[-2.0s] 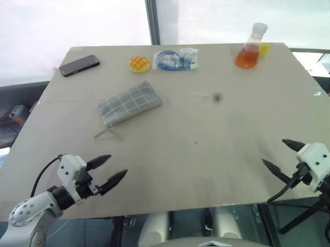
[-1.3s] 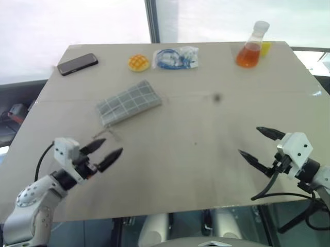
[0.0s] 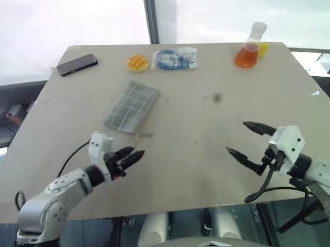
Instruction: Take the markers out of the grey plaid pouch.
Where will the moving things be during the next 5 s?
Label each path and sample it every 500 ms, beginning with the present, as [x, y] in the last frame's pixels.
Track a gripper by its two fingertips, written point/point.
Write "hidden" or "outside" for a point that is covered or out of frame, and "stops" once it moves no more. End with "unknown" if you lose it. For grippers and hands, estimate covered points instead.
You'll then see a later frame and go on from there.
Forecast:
grey plaid pouch: [133, 107] [133, 106] [136, 104] [146, 104] [166, 109] [182, 113] [185, 113] [189, 114] [192, 114] [196, 117] [201, 119]
left gripper: [135, 148]/[145, 151] [115, 133]/[125, 146] [123, 117]/[129, 132] [138, 118]/[137, 124] [152, 119]/[152, 124] [163, 121]/[165, 126] [164, 124]/[165, 128] [164, 126]/[166, 130] [165, 125]/[168, 129] [169, 123]/[171, 128] [172, 121]/[173, 127]
right gripper: [243, 122]/[226, 147] [216, 117]/[203, 148] [213, 115]/[199, 145] [207, 116]/[194, 143] [187, 119]/[178, 138] [170, 123]/[169, 128] [189, 119]/[188, 122] [209, 114]/[208, 117] [204, 110]/[203, 113] [205, 108]/[205, 111] [209, 105]/[209, 108]

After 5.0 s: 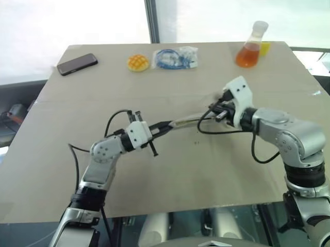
grey plaid pouch: [201, 119] [202, 122] [204, 121] [204, 123] [205, 124] [206, 127] [207, 130] [204, 130] [204, 126] [201, 123] [190, 119]
black marker with red cap: hidden hidden hidden hidden hidden hidden hidden hidden hidden [228, 115] [273, 89]
left gripper: [172, 121]/[173, 127] [172, 122]/[174, 126] [173, 121]/[176, 125] [175, 121]/[177, 125] [176, 122]/[178, 125] [179, 125]/[181, 129] [181, 128]/[184, 133] [182, 129]/[186, 133] [180, 122]/[184, 124] [175, 117]/[180, 118] [162, 114]/[166, 114]
right gripper: [209, 105]/[209, 108] [229, 106]/[229, 108] [232, 111]/[233, 113] [220, 116]/[220, 119] [215, 118]/[215, 121] [213, 119]/[211, 129] [210, 121]/[207, 136] [204, 120]/[200, 138] [208, 119]/[205, 129] [220, 109]/[218, 113] [263, 82]/[262, 85]

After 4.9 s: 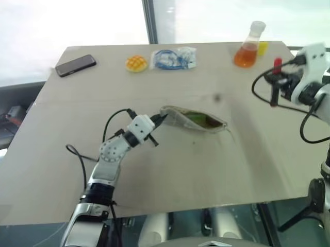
grey plaid pouch: [192, 119] [185, 120] [185, 118] [185, 115] [191, 122] [187, 123] [190, 112] [194, 115] [192, 130] [192, 132] [193, 133]
black marker with red cap: [276, 82] [262, 116] [258, 118] [254, 120] [252, 120] [248, 119] [250, 120] stops
green highlighter marker: [199, 120] hidden hidden hidden [194, 130] hidden [193, 112] hidden hidden hidden hidden
left gripper: [163, 114]/[168, 114] [156, 115]/[161, 115] [162, 119]/[166, 120] [167, 122]/[170, 126] [168, 128]/[172, 132] [170, 131]/[174, 135] [167, 124]/[170, 127] [168, 125]/[172, 129] [168, 133]/[172, 135] [167, 136]/[171, 139] [169, 139]/[173, 142]
right gripper: [266, 75]/[265, 78] [252, 110]/[250, 113] [224, 113]/[223, 116] [197, 115]/[196, 119] [193, 123]/[192, 129] [189, 115]/[186, 135] [193, 112]/[191, 120] [194, 118]/[193, 122] [195, 127]/[194, 134] [195, 128]/[194, 138] [195, 129]/[193, 137]

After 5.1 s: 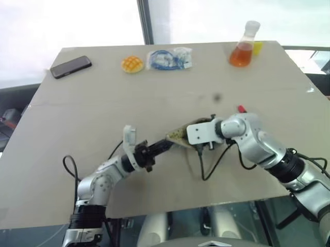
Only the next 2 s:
grey plaid pouch: [193, 133] [197, 135] [196, 122] [181, 109] [168, 101]
green highlighter marker: hidden [201, 137] [221, 35] [288, 109] [280, 122]
left gripper: [170, 139]/[173, 143] [170, 138]/[173, 140] [167, 128]/[172, 128] [155, 114]/[159, 114] [138, 104]/[144, 104]
right gripper: [194, 130]/[193, 137] [198, 133]/[197, 137] [225, 31]/[221, 38] [285, 105]/[282, 108] [283, 120]/[268, 123]

